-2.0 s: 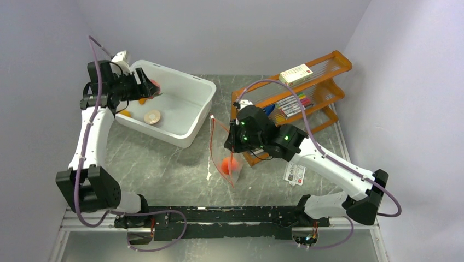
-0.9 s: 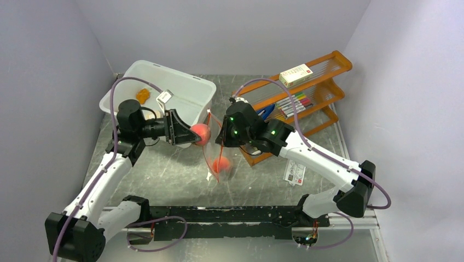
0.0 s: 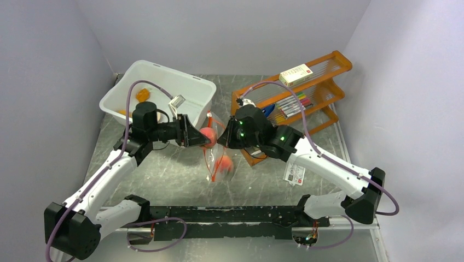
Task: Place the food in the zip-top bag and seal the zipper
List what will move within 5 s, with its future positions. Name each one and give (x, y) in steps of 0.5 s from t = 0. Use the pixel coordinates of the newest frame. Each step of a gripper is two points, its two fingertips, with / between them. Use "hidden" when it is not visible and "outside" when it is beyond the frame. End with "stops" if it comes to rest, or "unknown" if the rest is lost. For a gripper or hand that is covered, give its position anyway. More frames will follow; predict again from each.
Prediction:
robot's left gripper: (204, 138)/(209, 140) (202, 136)/(210, 137) (201, 137)/(210, 138) (203, 135)/(210, 137) (207, 135)/(209, 138) (204, 141)/(209, 144) (198, 143)/(207, 144) (198, 142)/(208, 145) (196, 142)/(206, 145) (198, 141)/(204, 142) (194, 143)/(202, 144)

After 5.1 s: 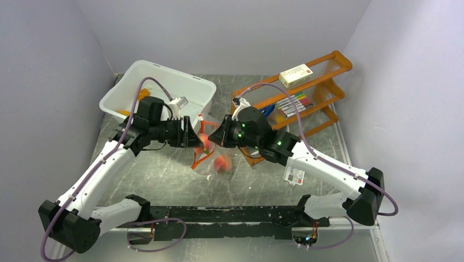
red peach with green leaf: (203, 143) (204, 144) (204, 147) (204, 146) (204, 148) (201, 150) (204, 150) (204, 151) (203, 157) (202, 159) (207, 159)
orange-red peach: (223, 164) (220, 163) (217, 161) (217, 159) (219, 163) (212, 160) (219, 162) (214, 157) (218, 164) (217, 169) (209, 165)

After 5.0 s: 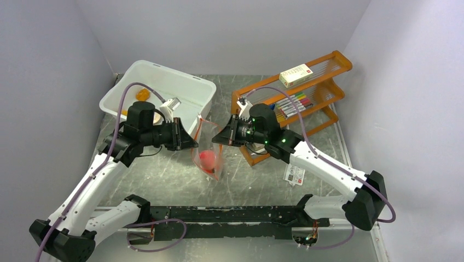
clear zip-top bag with orange zipper: (208, 148) (220, 147) (223, 149) stops
red peach with green leaf: (207, 159) (224, 146) (228, 151) stops
orange-red peach: (209, 165) (230, 164) stops
robot's left gripper: (197, 144)/(198, 144) (198, 139)/(199, 139) (195, 142)/(203, 142) (184, 124)/(200, 125) (159, 108)/(177, 107) (138, 102)/(158, 101) (132, 90)/(150, 92) (134, 97)/(150, 99) (144, 95)/(157, 97) (143, 94)/(158, 96) (142, 92)/(157, 93)
robot's right gripper: (213, 139)/(213, 139) (235, 133)/(235, 133) (235, 139)/(235, 139) (232, 142)/(232, 142) (229, 143)/(230, 143) (229, 143)/(230, 143) (228, 141)/(229, 141) stops

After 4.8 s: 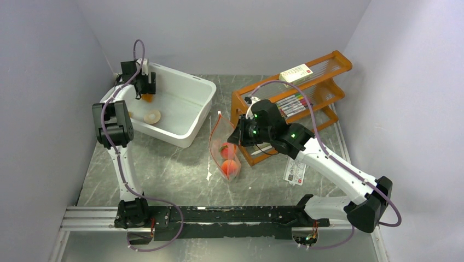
orange fried food piece: (147, 96) (149, 97) (149, 94) (150, 91) (161, 97) (182, 113) (200, 126) (217, 132) (221, 138) (223, 155) (229, 164)
robot's left gripper: (141, 89)/(156, 90) (144, 94)/(157, 95) (147, 94)/(156, 94) (147, 87)/(156, 86) (155, 93)/(164, 91) (179, 112)/(185, 113) (200, 124)/(204, 126) (219, 130)/(223, 132) (219, 133)/(226, 136) (217, 133)/(227, 136) (211, 123)/(224, 129)

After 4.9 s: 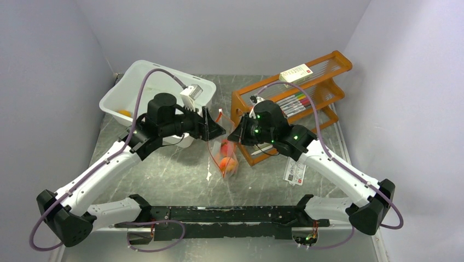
clear zip-top bag with orange zipper: (223, 145) (225, 147) (232, 149) (237, 151) (238, 149) (239, 145) (239, 145) (240, 144) (239, 143) (238, 144) (235, 147)
round brown and cream bun half: hidden hidden hidden (152, 117) (152, 117) (151, 117) (152, 118) (156, 117) (155, 110) (159, 103) (167, 100)
robot's left gripper: (213, 126)/(225, 131) (184, 108)/(207, 113) (157, 107)/(180, 104) (144, 114)/(163, 108) (142, 113)/(161, 110) (145, 116)/(165, 112) (149, 119)/(164, 117) (153, 115)/(161, 114) (153, 109)/(159, 108) (153, 92)/(159, 91) (167, 96)/(172, 94)
robot's right gripper: (229, 137)/(229, 138) (231, 139)/(231, 139) (240, 144)/(241, 144) (242, 148)/(243, 147) (246, 142)/(247, 141) (248, 139)/(248, 139) (249, 138)/(249, 138) (248, 137)/(249, 137) (248, 137)/(248, 137) (242, 136)/(243, 136) (237, 143)/(237, 143)

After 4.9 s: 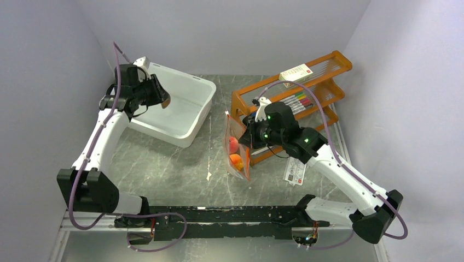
clear zip-top bag with orange zipper: (238, 147) (226, 147) (222, 146) (219, 145) (216, 144) (215, 143) (216, 144) (220, 146) (224, 148) (230, 152) (236, 146)
red peach with green leaf: (232, 145) (227, 151) (223, 149) (220, 148) (217, 148) (218, 148) (220, 147) (223, 146) (226, 145) (230, 146) (232, 142)
orange-red peach: (236, 162) (230, 168) (225, 165) (222, 164) (219, 163) (220, 162) (222, 162) (225, 163) (228, 163) (232, 166) (236, 160)
orange fried food piece: (238, 164) (230, 169) (226, 167) (223, 165) (219, 164) (219, 164) (221, 164) (223, 165) (226, 166) (232, 170) (239, 164)
round brown and cream bun half: (165, 101) (174, 99) (184, 111) (192, 121) (201, 131) (211, 144) (218, 153) (222, 153) (225, 153) (230, 155) (233, 152)
robot's left gripper: (163, 97)/(168, 96) (173, 97)/(177, 97) (185, 120)/(186, 120) (189, 126)/(190, 125) (201, 131)/(202, 130) (203, 131)/(206, 131) (204, 132)/(208, 132) (195, 121)/(207, 122) (169, 110)/(190, 108) (143, 112)/(158, 102) (132, 117)/(145, 105)
robot's right gripper: (239, 141)/(240, 141) (228, 140)/(229, 140) (220, 137)/(221, 137) (218, 135)/(218, 135) (217, 135)/(218, 135) (217, 134)/(218, 134) (217, 134)/(217, 134) (221, 135)/(221, 135) (227, 141)/(228, 141) (234, 145)/(235, 145) (236, 140)/(237, 140)

